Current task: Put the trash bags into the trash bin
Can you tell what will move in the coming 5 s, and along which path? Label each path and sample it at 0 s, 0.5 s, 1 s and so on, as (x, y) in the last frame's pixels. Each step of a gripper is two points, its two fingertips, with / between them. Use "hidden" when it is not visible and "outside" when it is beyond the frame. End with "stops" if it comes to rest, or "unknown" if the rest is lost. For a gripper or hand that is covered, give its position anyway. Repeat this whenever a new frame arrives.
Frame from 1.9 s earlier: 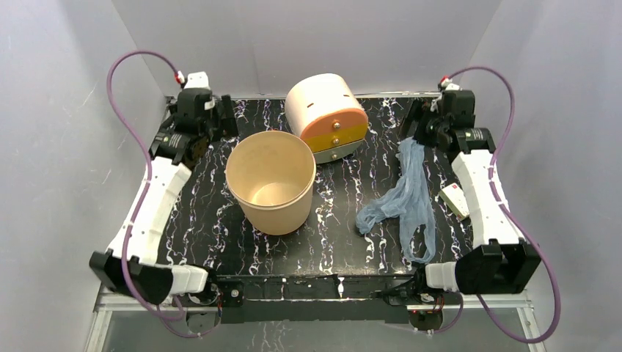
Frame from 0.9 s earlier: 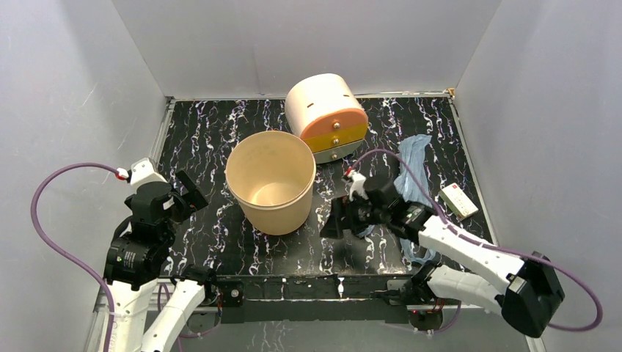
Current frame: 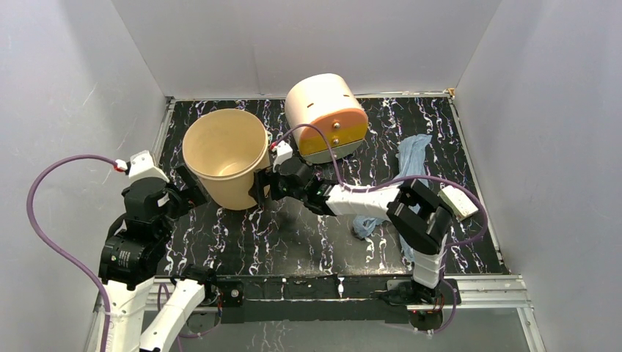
beige trash bin: (226, 158) (227, 156) (227, 156) (227, 140) (212, 127) stops
round pastel three-drawer box: (327, 118) (327, 118) (327, 118) (327, 118) (327, 118) (326, 117) (325, 113) (323, 102) stops
robot's left gripper: (165, 197)/(199, 181) (231, 200)/(256, 203) (234, 205)/(260, 201) (228, 185)/(255, 176) (214, 169)/(241, 157) (210, 178)/(237, 166) (217, 183)/(244, 173) (229, 190)/(255, 184) (231, 198)/(257, 193) stops
robot's right gripper: (251, 191)/(272, 182) (302, 189)/(327, 185) (330, 192)/(356, 195) (340, 191)/(367, 197) (346, 185)/(371, 192) (320, 162)/(344, 165) (310, 144)/(333, 147) (308, 131)/(331, 134) (309, 132)/(331, 134) (361, 135)/(388, 140) (385, 179)/(406, 191)

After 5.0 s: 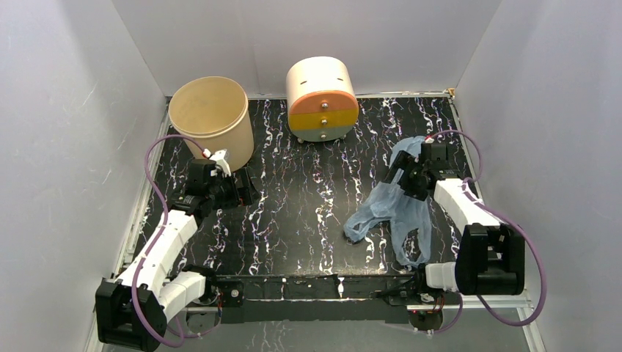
blue plastic trash bag: (398, 203) (354, 200) (354, 200) (349, 202) (331, 219) (329, 252) (329, 253) (325, 251) (322, 249) (319, 253) (317, 257)
robot's left gripper: (234, 200)/(260, 195) (236, 199)/(261, 195) (236, 200)/(261, 195) (236, 200)/(261, 196) (243, 198)/(266, 194) (286, 205)/(305, 202) (303, 201)/(314, 198) (298, 204)/(299, 203) (272, 215)/(273, 215) (270, 224)/(271, 223) (269, 226)/(270, 225)
robot's right gripper: (383, 179)/(404, 191) (338, 201)/(355, 202) (373, 188)/(373, 188) (367, 168)/(384, 177) (339, 192)/(339, 192) (334, 223)/(334, 223) (336, 224)/(336, 224) (349, 216)/(349, 216) (348, 197)/(365, 199) (329, 183)/(341, 189) (322, 189)/(322, 189)

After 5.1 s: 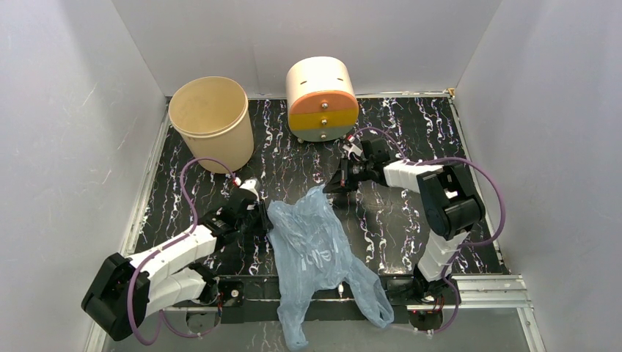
blue plastic trash bag: (317, 258) (318, 261) (316, 262) (315, 262) (315, 256) (315, 245) (319, 251) (322, 245) (323, 249) (322, 250) (324, 225)
robot's left gripper: (266, 226)/(272, 225) (262, 213)/(284, 211) (269, 206)/(289, 203) (271, 210)/(283, 208) (262, 208)/(263, 208) (262, 201)/(264, 201) (267, 206)/(268, 205) (253, 207)/(272, 202) (271, 225)/(285, 220) (279, 237)/(281, 236) (269, 207)/(271, 206)
robot's right gripper: (324, 190)/(324, 190) (329, 193)/(329, 193) (332, 195)/(332, 195) (333, 195)/(333, 195) (359, 179)/(359, 179) (354, 179)/(363, 185) (342, 195)/(343, 196) (356, 192)/(356, 192) (357, 198)/(357, 198) (362, 198)/(362, 198) (378, 163)/(387, 169)

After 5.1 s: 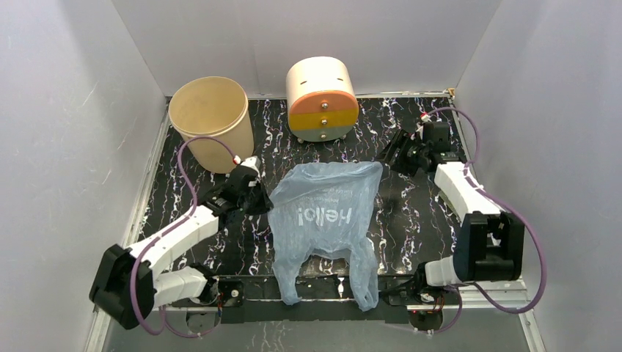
blue plastic trash bag: (325, 222) (324, 222) (324, 221) (322, 212) (309, 195) (305, 192) (306, 194) (311, 197) (316, 199) (325, 193) (326, 191)
robot's left gripper: (270, 205)/(272, 204) (273, 204)/(279, 202) (267, 226)/(284, 219) (280, 230)/(281, 229) (264, 202)/(265, 201) (263, 205)/(264, 205) (254, 200)/(274, 197) (305, 230)/(321, 233) (338, 250)/(345, 252) (336, 244)/(337, 245) (350, 235)/(352, 235)
robot's right gripper: (376, 158)/(390, 167) (365, 202)/(379, 213) (358, 212)/(363, 219) (362, 195)/(362, 195) (372, 183)/(372, 183) (359, 190)/(368, 201) (347, 184)/(347, 184) (352, 196)/(352, 196) (357, 195)/(357, 195) (371, 179)/(375, 183) (377, 191)/(386, 196)

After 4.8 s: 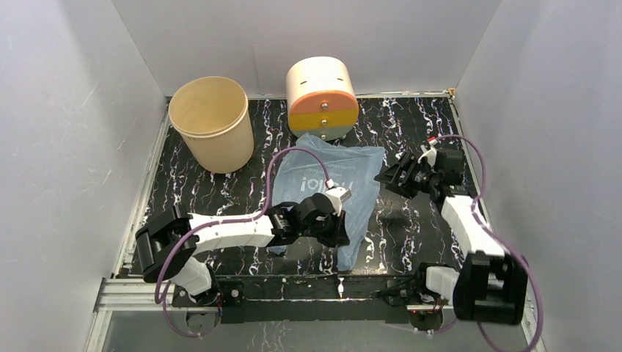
robot's left gripper: (348, 241)/(349, 242) (345, 223)/(346, 224) (340, 220)/(341, 220) (336, 219)/(337, 220) (336, 218)/(337, 218) (336, 216)/(338, 216) (330, 216)/(337, 217) (287, 212)/(311, 213) (292, 245)/(311, 242) (309, 238)/(310, 238) (308, 228)/(309, 228)
robot's right gripper: (376, 177)/(386, 186) (370, 202)/(378, 202) (346, 224)/(352, 215) (335, 248)/(339, 235) (333, 238)/(341, 225) (328, 245)/(336, 234) (329, 236)/(329, 236) (346, 215)/(346, 215) (335, 221)/(335, 221) (323, 232)/(323, 232) (305, 224)/(313, 224)

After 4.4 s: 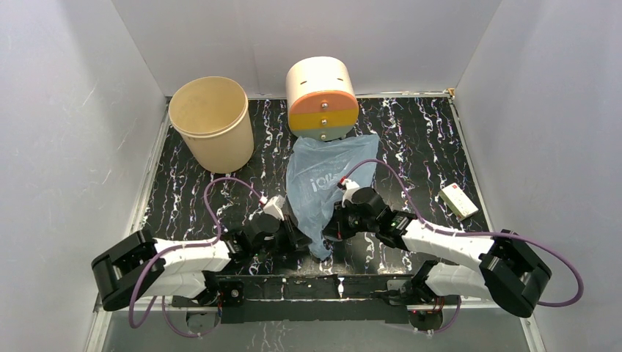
blue plastic trash bag: (328, 184) (327, 183) (326, 183) (326, 181) (326, 178) (326, 174) (327, 171) (328, 170) (327, 172) (326, 178) (327, 185)
robot's left gripper: (309, 239)/(311, 239) (308, 229)/(309, 229) (307, 225)/(308, 225) (310, 225)/(311, 225) (309, 224)/(323, 228) (317, 213)/(331, 225) (323, 214)/(336, 223) (331, 219)/(332, 220) (320, 214)/(322, 214) (313, 214)/(314, 214) (312, 214)/(313, 215)
robot's right gripper: (323, 231)/(323, 231) (307, 228)/(315, 227) (306, 220)/(315, 223) (305, 219)/(305, 219) (308, 205)/(308, 205) (308, 198)/(308, 198) (309, 190)/(309, 190) (310, 185)/(310, 185) (324, 181)/(326, 183) (319, 200)/(323, 203) (322, 241)/(327, 235)

